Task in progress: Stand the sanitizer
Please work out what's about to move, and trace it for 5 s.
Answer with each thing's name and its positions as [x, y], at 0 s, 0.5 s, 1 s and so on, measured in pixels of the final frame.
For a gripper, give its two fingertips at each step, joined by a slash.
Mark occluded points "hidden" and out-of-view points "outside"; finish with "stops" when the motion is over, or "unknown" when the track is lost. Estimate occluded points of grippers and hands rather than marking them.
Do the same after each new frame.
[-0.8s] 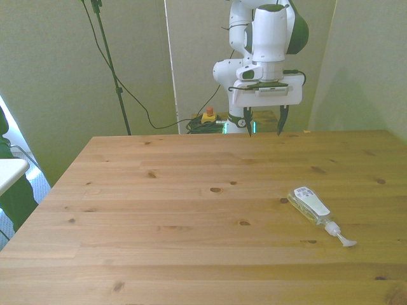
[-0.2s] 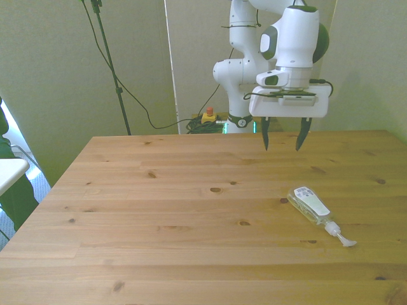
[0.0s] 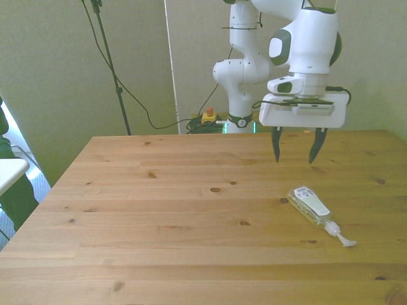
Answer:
clear sanitizer pump bottle: [315, 211] [315, 211] [315, 211] [315, 211] [314, 212] [313, 212] [312, 213] [311, 209] [309, 205] [301, 207] [294, 210]
robot gripper: [277, 163]/[310, 164] [299, 200]/[337, 202] [315, 227]/[355, 229] [316, 238]/[355, 239] [313, 244]/[349, 245] [314, 246]/[340, 246] [318, 247]/[331, 246] [316, 236]/[327, 237] [311, 221]/[323, 224] [300, 212]/[313, 215] [291, 204]/[303, 208]

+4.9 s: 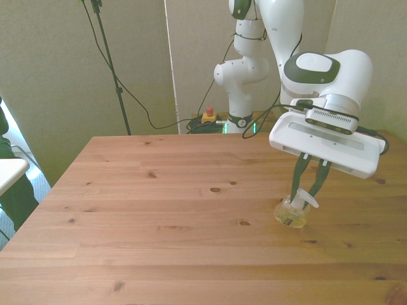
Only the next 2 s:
robot gripper: [291, 205]/[303, 209] [292, 199]/[304, 203] [293, 193]/[304, 197] [288, 187]/[309, 194] [279, 181]/[317, 193]

